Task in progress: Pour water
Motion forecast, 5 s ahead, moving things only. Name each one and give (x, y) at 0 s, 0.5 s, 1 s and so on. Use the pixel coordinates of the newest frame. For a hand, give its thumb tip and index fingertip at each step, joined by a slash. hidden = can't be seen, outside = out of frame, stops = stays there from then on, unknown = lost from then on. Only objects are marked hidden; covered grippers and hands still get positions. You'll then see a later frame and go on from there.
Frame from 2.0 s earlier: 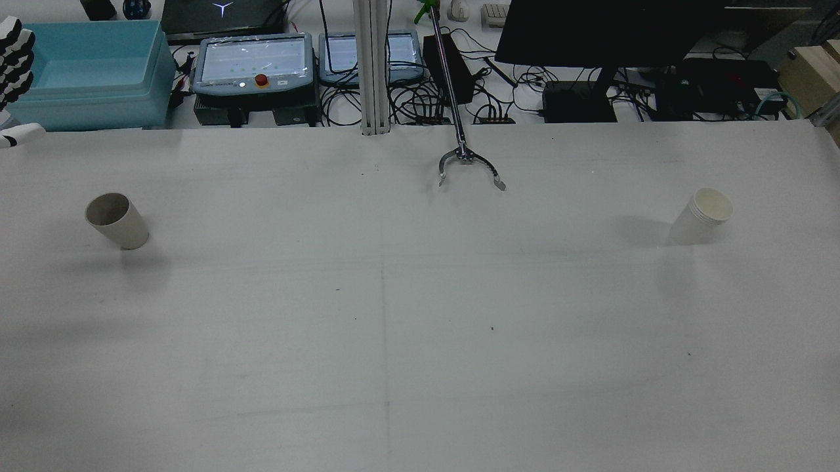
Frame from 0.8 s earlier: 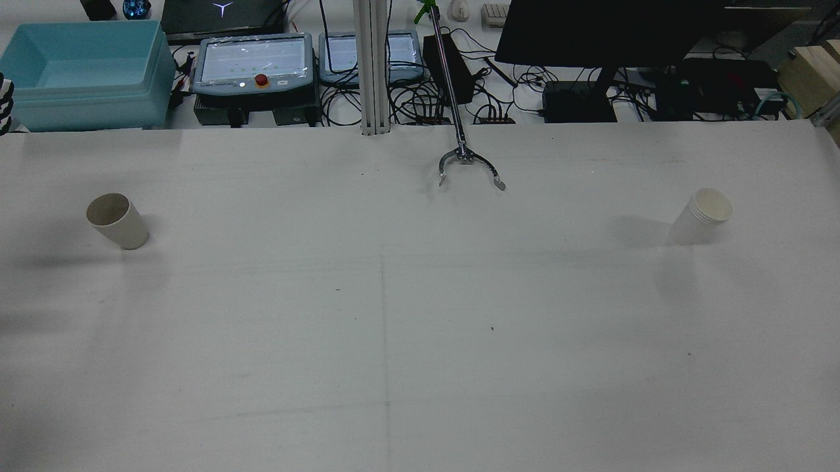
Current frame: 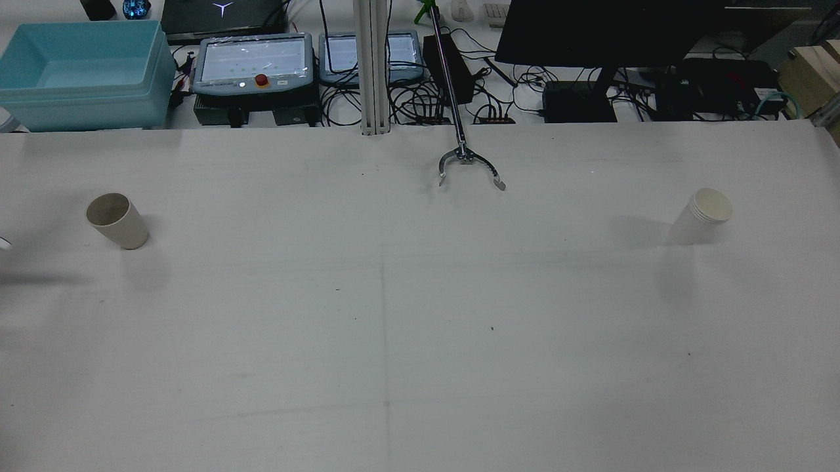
metal reacher grabber tool: (454, 100) (454, 100) (454, 100) (454, 100) (454, 100) (454, 100) (447, 98) (440, 96) (427, 91) stops
left robot hand: (9, 246)/(0, 147) (55, 245)/(42, 132) (75, 249)/(70, 148) (98, 269)/(98, 167) (113, 261)/(113, 160) (129, 249)/(129, 151) (127, 252)/(132, 159) (126, 254)/(135, 166) (131, 243)/(144, 195) (126, 234)/(139, 201) (135, 223)/(147, 189)

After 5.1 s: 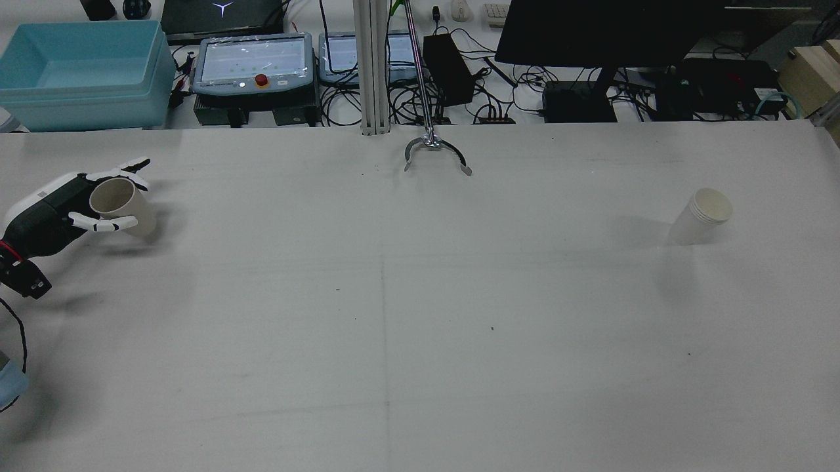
right robot hand: outside outside (805, 148)/(818, 97) (779, 159)/(791, 111) (740, 176)/(750, 133) (719, 187)/(728, 147) (715, 194)/(726, 156) (711, 201)/(723, 164) (705, 202)/(718, 165) (699, 201)/(713, 164) (693, 200)/(710, 164)

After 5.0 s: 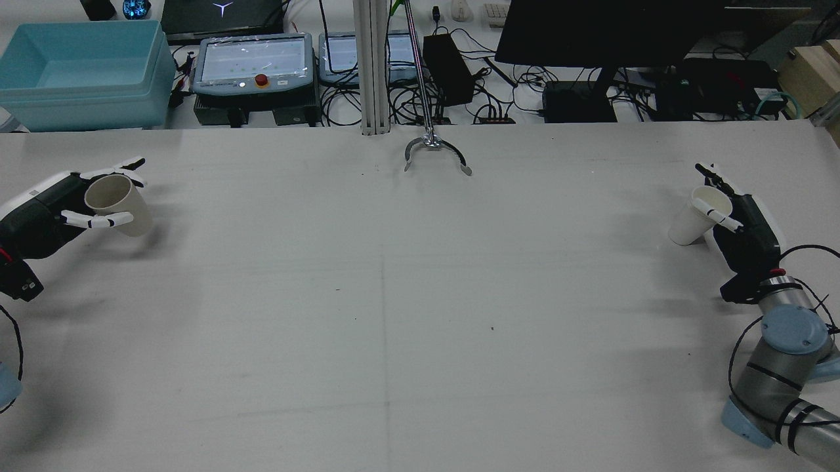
beige paper cup: (118, 205) (118, 204) (117, 203) (117, 203) (117, 203) (116, 203) (115, 203) (115, 203) (139, 191) (192, 165) (266, 162)
white paper cup stack: (700, 215) (701, 215) (701, 214) (700, 213) (701, 214) (702, 214) (702, 213) (700, 212) (701, 204) (703, 185) (699, 179)
left robot hand: (133, 218)/(144, 184) (132, 218)/(144, 183) (131, 216)/(143, 182) (130, 216)/(143, 182) (131, 216)/(143, 182) (131, 216)/(143, 182) (129, 216)/(142, 182) (129, 216)/(142, 182) (152, 204)/(166, 170) (206, 179)/(219, 144) (280, 177)/(293, 142)
right robot hand: (693, 199)/(710, 164) (693, 202)/(713, 167) (693, 200)/(711, 167) (690, 204)/(708, 167) (691, 204)/(710, 168) (691, 209)/(711, 171) (686, 211)/(709, 172) (683, 210)/(698, 177) (683, 200)/(686, 176) (684, 178)/(686, 160) (680, 171)/(680, 155)

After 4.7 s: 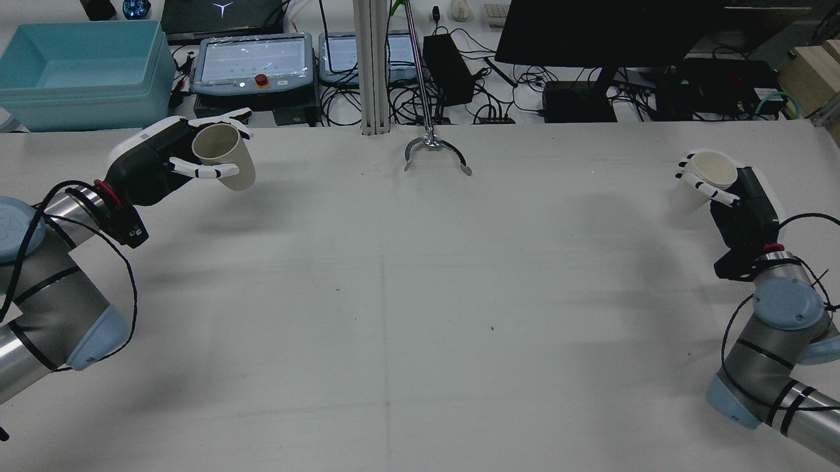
beige paper cup: (224, 156) (298, 166) (373, 204) (421, 232) (446, 246) (448, 248) (450, 247) (440, 232) (365, 182) (229, 159) (154, 172)
white paper cup stack: (702, 181) (697, 178) (689, 171) (662, 143) (619, 107) (575, 108) (537, 142) (542, 126) (669, 60) (769, 54) (754, 99)
left robot hand: (238, 169)/(251, 135) (312, 184)/(326, 147) (385, 230)/(404, 192) (431, 261)/(453, 225) (455, 277)/(477, 243) (457, 277)/(479, 243) (459, 276)/(482, 241) (449, 260)/(473, 226) (375, 205)/(397, 171) (245, 174)/(260, 139) (172, 184)/(182, 150)
right robot hand: (682, 176)/(685, 157) (678, 167)/(676, 154) (670, 159)/(669, 148) (638, 137)/(636, 119) (588, 117)/(588, 80) (540, 137)/(544, 70) (503, 175)/(507, 99) (508, 157)/(514, 87) (627, 74)/(640, 23) (728, 48)/(738, 13) (726, 89)/(727, 62)

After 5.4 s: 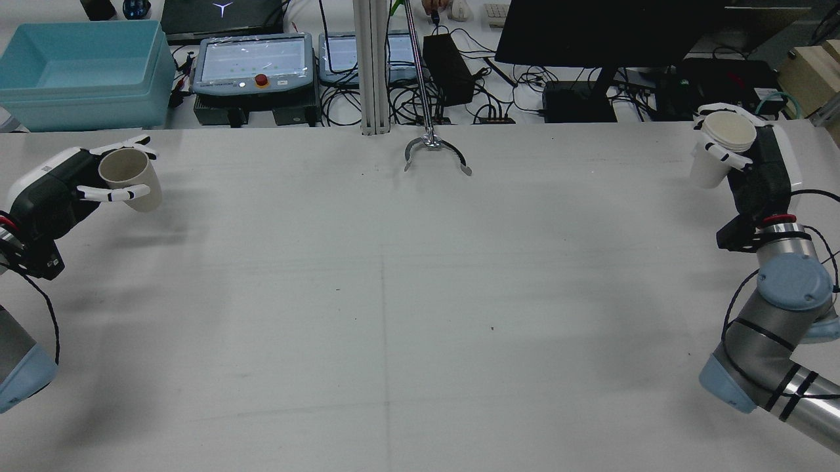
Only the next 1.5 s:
beige paper cup: (130, 178) (115, 185) (102, 196) (89, 209)
white paper cup stack: (721, 148) (745, 179) (764, 189) (782, 195)
left robot hand: (148, 190)/(156, 156) (134, 197)/(142, 162) (120, 207)/(127, 172) (106, 218)/(111, 183)
right robot hand: (700, 138)/(696, 117) (722, 168)/(723, 150) (741, 179)/(743, 162) (759, 186)/(760, 169)

